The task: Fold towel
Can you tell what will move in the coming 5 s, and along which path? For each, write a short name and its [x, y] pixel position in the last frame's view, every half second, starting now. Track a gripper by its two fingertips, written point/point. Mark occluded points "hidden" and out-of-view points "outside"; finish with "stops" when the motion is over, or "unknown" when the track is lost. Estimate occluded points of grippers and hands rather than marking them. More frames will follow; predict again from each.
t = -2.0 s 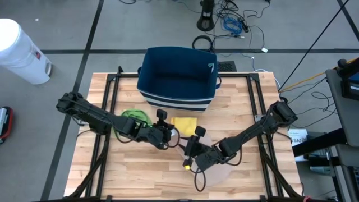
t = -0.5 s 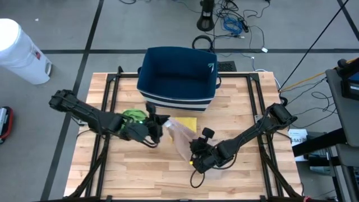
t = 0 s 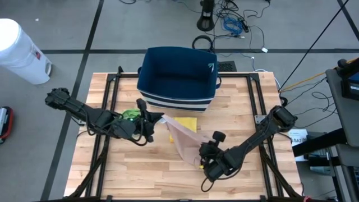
pink towel: [192, 144] [194, 145] [194, 145] [195, 145] [195, 145] [194, 146] [190, 149] [180, 157] [182, 160] [188, 153] [186, 147]
robot's left gripper: [165, 113]/[165, 113] [164, 112]/[164, 112] [164, 112]/[164, 112] [164, 113]/[164, 113] [164, 113]/[164, 113] [164, 115]/[164, 115] [159, 128]/[159, 128] [129, 143]/[129, 143] [122, 132]/[122, 132] [145, 113]/[145, 113] [155, 107]/[155, 107]
robot's right gripper: [202, 143]/[203, 142] [211, 152]/[211, 150] [217, 157]/[218, 156] [220, 159]/[220, 158] [219, 162]/[219, 161] [217, 160]/[217, 160] [217, 160]/[217, 160] [232, 165]/[232, 165] [245, 148]/[245, 148] [232, 131]/[232, 131] [226, 127]/[226, 127]

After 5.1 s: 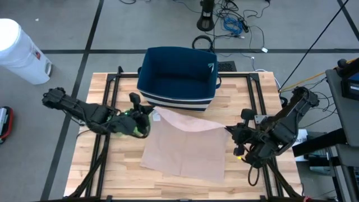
robot's left gripper: [156, 106]/[156, 106] [158, 99]/[160, 105] [157, 97]/[160, 105] [187, 148]/[184, 156] [200, 161]/[196, 169] [195, 167]/[190, 174] [194, 163]/[190, 170] [197, 163]/[193, 171] [196, 163]/[193, 171] [191, 165]/[187, 172] [192, 158]/[188, 165]
robot's right gripper: [225, 126]/[225, 126] [221, 123]/[221, 123] [220, 118]/[220, 118] [219, 117]/[219, 117] [218, 118]/[218, 118] [216, 117]/[216, 117] [216, 118]/[216, 118] [216, 118]/[216, 118] [216, 118]/[216, 118] [214, 117]/[215, 114] [215, 120]/[217, 114]

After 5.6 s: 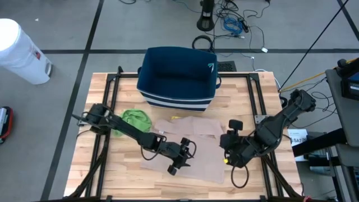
robot's left gripper: [194, 158]/[190, 165] [193, 161]/[190, 169] [193, 163]/[189, 170] [191, 170]/[187, 177] [190, 171]/[186, 178] [190, 170]/[186, 177] [190, 172]/[185, 178] [191, 173]/[186, 180] [190, 170]/[186, 177] stops
robot's right gripper: [221, 145]/[221, 139] [218, 151]/[219, 145] [221, 171]/[220, 166] [214, 181]/[213, 176] [205, 180]/[204, 175] [217, 176]/[217, 171] [205, 180]/[204, 175] [197, 168]/[197, 163] [206, 180]/[205, 175] [210, 180]/[208, 174] [211, 181]/[209, 173]

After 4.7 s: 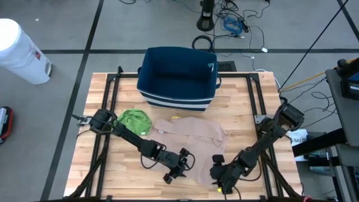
pink towel: [186, 149] [186, 149] [184, 146] [182, 145] [181, 144] stops
robot's left gripper: [191, 169]/[186, 176] [192, 170]/[188, 177] [194, 174]/[189, 181] [195, 171]/[191, 177] [192, 157]/[191, 163] [190, 154]/[190, 158] [184, 159]/[184, 161] [180, 156]/[180, 158] [179, 152]/[179, 154] [182, 155]/[182, 156] [183, 156]/[183, 158]
robot's right gripper: [212, 183]/[210, 175] [209, 176]/[209, 175] [197, 170]/[197, 170] [192, 166]/[192, 166] [191, 164]/[191, 164] [192, 164]/[192, 164] [192, 164]/[192, 164] [191, 164]/[191, 164] [190, 163]/[190, 163] [189, 160]/[189, 160] [188, 158]/[188, 158]

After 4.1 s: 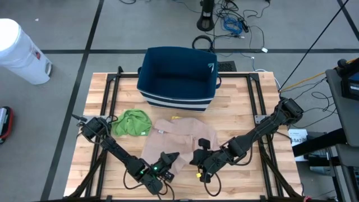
pink towel: [179, 144] [179, 144] [179, 144] [178, 144] [178, 144] [176, 145] [172, 148] stops
robot's left gripper: [180, 153]/[180, 154] [182, 154]/[182, 156] [184, 157]/[184, 159] [186, 160]/[186, 162] [186, 161]/[186, 161] [176, 164]/[176, 164] [171, 173]/[171, 173] [171, 172]/[171, 172] [170, 173]/[170, 173] [166, 175]/[166, 175] [163, 174]/[163, 174]
robot's right gripper: [190, 163]/[190, 163] [189, 159]/[189, 159] [187, 158]/[187, 158] [186, 157]/[186, 157] [187, 157]/[187, 157] [204, 156]/[205, 149] [201, 154]/[202, 150] [200, 158]/[200, 153] [206, 151]/[206, 150] [208, 154]/[208, 153] [218, 148]/[218, 147]

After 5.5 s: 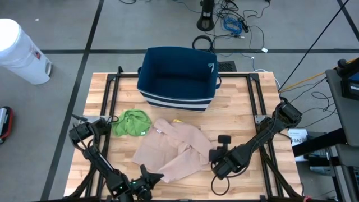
robot's left gripper: [165, 175]/[165, 175] [166, 169]/[166, 169] [163, 161]/[163, 161] [164, 162]/[164, 162] [163, 163]/[163, 163] [163, 163]/[163, 163] [163, 164]/[163, 164] [164, 165]/[164, 165] stops
robot's right gripper: [216, 152]/[216, 152] [206, 161]/[206, 160] [200, 166]/[200, 166] [200, 167]/[200, 166] [200, 167]/[200, 166] [196, 167]/[196, 166] [204, 177]/[204, 176] [205, 174]/[204, 169] [207, 167]/[205, 164] [205, 166]/[204, 163] [207, 164]/[206, 161]

